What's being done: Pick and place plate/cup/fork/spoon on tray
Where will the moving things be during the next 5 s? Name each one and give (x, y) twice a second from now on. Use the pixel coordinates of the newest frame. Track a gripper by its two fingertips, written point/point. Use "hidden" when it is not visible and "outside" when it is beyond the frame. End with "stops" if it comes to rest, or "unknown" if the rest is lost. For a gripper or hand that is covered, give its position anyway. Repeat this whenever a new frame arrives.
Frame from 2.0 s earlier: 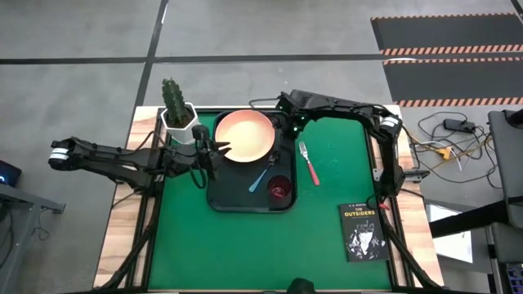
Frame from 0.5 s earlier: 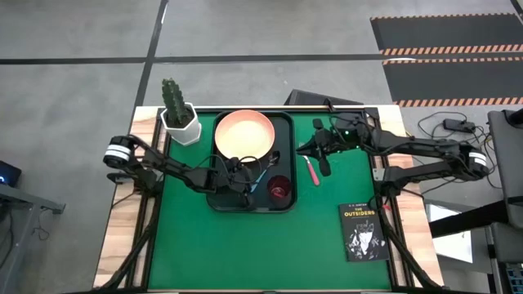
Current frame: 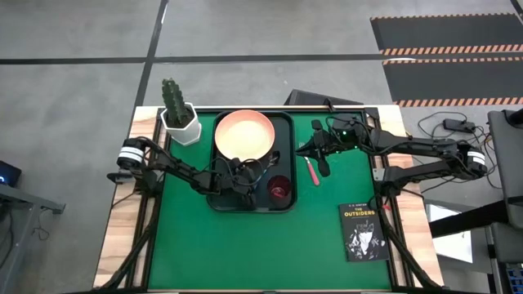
blue-handled spoon: (264, 171) (264, 171) (264, 171) (263, 172) (263, 173) (262, 174) (259, 173) (253, 170) (249, 168) stops
left gripper: (254, 183)/(251, 194) (255, 185)/(252, 193) (253, 185)/(253, 189) (250, 181)/(250, 185) (247, 177)/(247, 181) (244, 173)/(244, 177) (239, 171)/(238, 175) (233, 168)/(232, 172) stops

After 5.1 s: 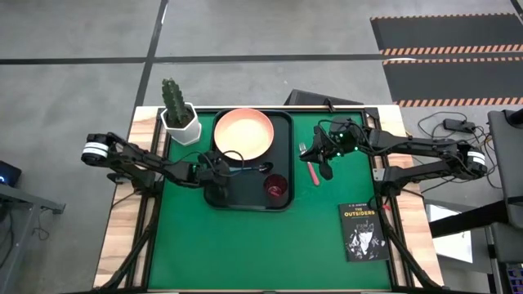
pink-handled fork: (309, 163) (309, 163) (309, 163) (309, 163) (309, 163) (309, 163) (309, 163) (309, 163) (309, 163) (310, 156) (307, 138)
left gripper: (231, 166)/(230, 174) (230, 165)/(230, 173) (231, 162)/(230, 170) (232, 158)/(231, 164) (234, 154)/(232, 158) (236, 153)/(235, 157) (237, 152)/(236, 156) (237, 152)/(236, 156) (237, 152)/(236, 156) (238, 152)/(237, 155) (240, 149)/(240, 152)
right gripper: (298, 155)/(299, 159) (298, 155)/(299, 159) (300, 156)/(302, 162) (303, 159)/(308, 166) (306, 161)/(314, 171) (304, 155)/(314, 165) (302, 152)/(314, 161) (302, 155)/(313, 162) (304, 155)/(310, 158) (303, 141)/(308, 145) (306, 120)/(308, 123)

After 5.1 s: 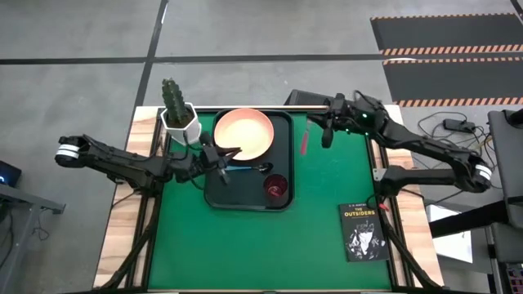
pink-handled fork: (306, 133) (290, 139) (277, 146) (270, 151) (268, 151) (266, 152) (249, 149) (232, 169) (241, 184) (239, 186) (237, 188)
left gripper: (241, 148)/(241, 151) (247, 152)/(242, 161) (258, 154)/(255, 165) (265, 155)/(263, 166) (262, 157)/(262, 164) (260, 158)/(261, 163) (234, 160)/(235, 163) (215, 178)/(216, 182) (224, 191)/(223, 195) stops
right gripper: (306, 115)/(308, 118) (293, 121)/(294, 124) (280, 130)/(281, 133) (272, 136)/(273, 139) (273, 135)/(272, 140) (273, 134)/(272, 141) (288, 135)/(288, 147) (297, 140)/(297, 151) (298, 145)/(298, 154) stops

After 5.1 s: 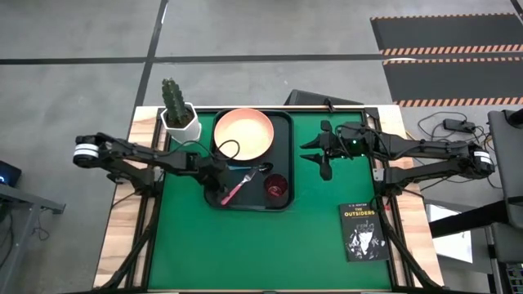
left gripper: (227, 189)/(222, 198) (232, 188)/(231, 198) (230, 191)/(234, 198) (229, 193)/(232, 198) (229, 192)/(231, 196) (229, 189)/(230, 193) (229, 187)/(230, 192) (231, 185)/(231, 192) (234, 184)/(235, 190) stops

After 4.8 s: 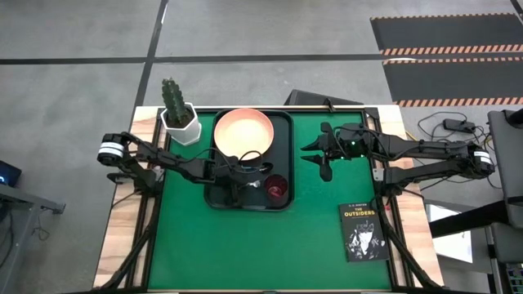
left gripper: (238, 184)/(239, 189) (237, 184)/(238, 189) (236, 183)/(237, 189) (229, 183)/(229, 191) (227, 184)/(227, 190) (228, 183)/(228, 188) (228, 179)/(228, 184) (222, 173)/(221, 180) (216, 171)/(215, 176) (210, 169)/(209, 172) (208, 170)/(208, 173)
right gripper: (300, 149)/(300, 157) (300, 149)/(300, 157) (300, 149)/(300, 157) (300, 149)/(300, 157) (300, 149)/(300, 157) (300, 149)/(300, 157) (300, 149)/(301, 157) (306, 150)/(307, 159) (324, 150)/(325, 160) (342, 151)/(342, 161) (338, 155)/(338, 165)

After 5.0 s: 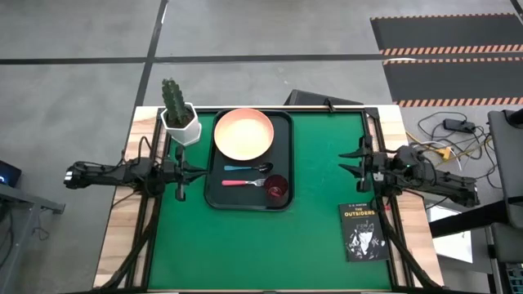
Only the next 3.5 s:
left gripper: (208, 170)/(208, 173) (209, 171)/(209, 175) (211, 174)/(211, 177) (213, 176)/(213, 179) (214, 177)/(214, 180) stops

